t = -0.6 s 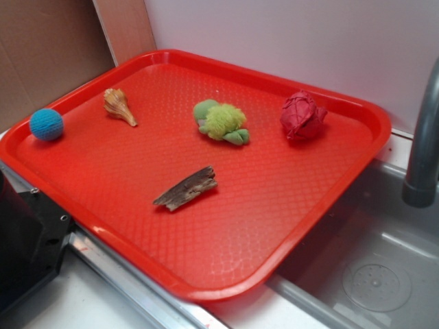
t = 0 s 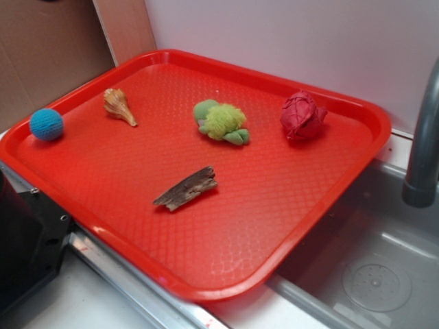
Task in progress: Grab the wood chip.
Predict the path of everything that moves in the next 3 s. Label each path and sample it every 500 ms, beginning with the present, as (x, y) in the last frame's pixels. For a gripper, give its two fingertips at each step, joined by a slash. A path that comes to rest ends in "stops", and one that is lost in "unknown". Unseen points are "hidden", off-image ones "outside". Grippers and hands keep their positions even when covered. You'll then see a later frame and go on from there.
brown wood chip: (187, 188) (187, 188) (187, 188) (187, 188) (176, 190) (110, 106) (70, 56)
robot's right gripper: outside/(65, 8) (186, 101)/(210, 130) (173, 173)/(186, 208) (200, 188)/(213, 223) (194, 196)/(201, 216) (150, 131)/(159, 145) outside

